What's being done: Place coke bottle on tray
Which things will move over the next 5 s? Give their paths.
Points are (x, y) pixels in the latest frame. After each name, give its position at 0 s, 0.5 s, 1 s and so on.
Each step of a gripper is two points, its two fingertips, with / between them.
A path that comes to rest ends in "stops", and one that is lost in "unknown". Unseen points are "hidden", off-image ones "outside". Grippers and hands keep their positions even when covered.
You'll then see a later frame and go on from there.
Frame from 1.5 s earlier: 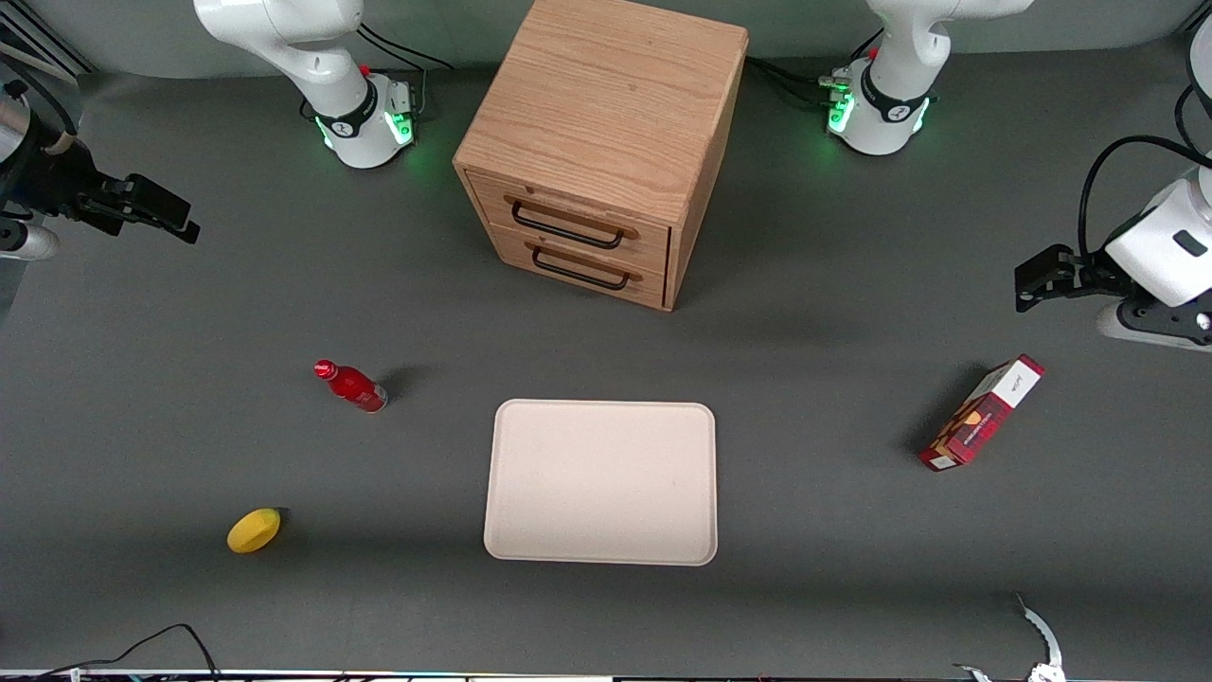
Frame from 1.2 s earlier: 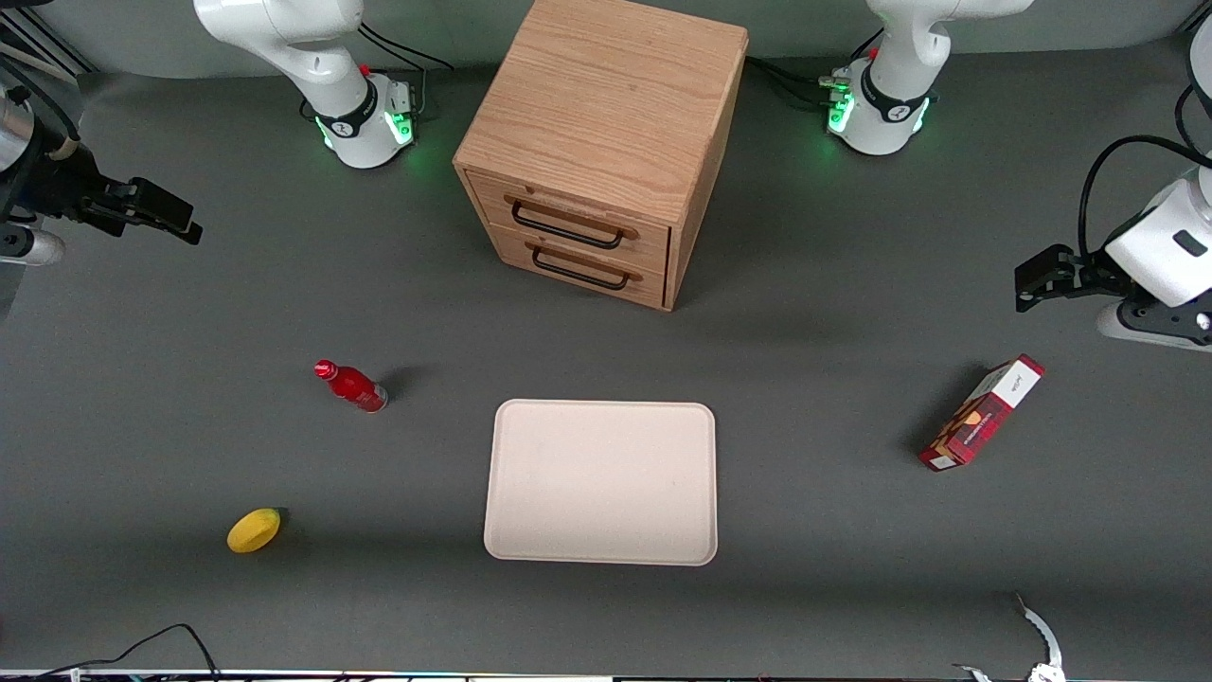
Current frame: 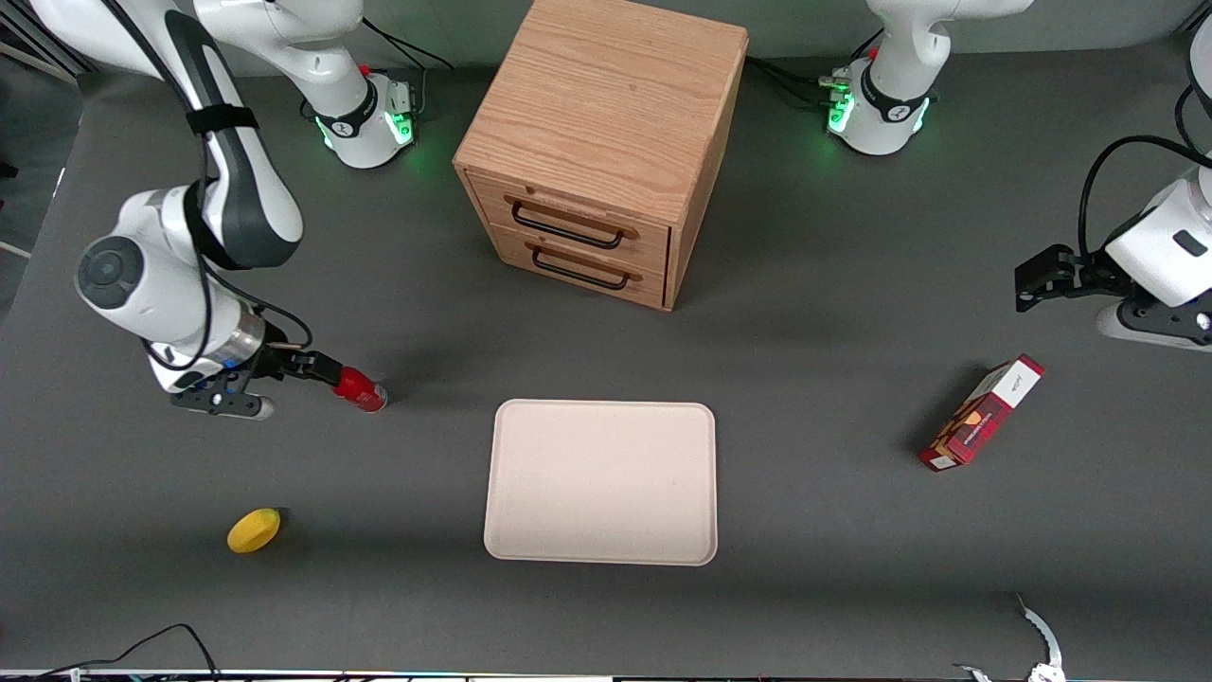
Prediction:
red coke bottle: (354, 386) (354, 386) (357, 386) (331, 376) (348, 398) (397, 443) (445, 483) (491, 507) (507, 517) stops
gripper: (284, 376)/(336, 382) (303, 375)/(351, 381) (323, 376)/(344, 378) (313, 371)/(331, 373) (237, 348)/(259, 350) (297, 393)/(319, 399) (424, 482)/(440, 494) (476, 498)/(491, 511) (468, 495)/(501, 523) (368, 418)/(426, 450) (156, 304)/(228, 317)

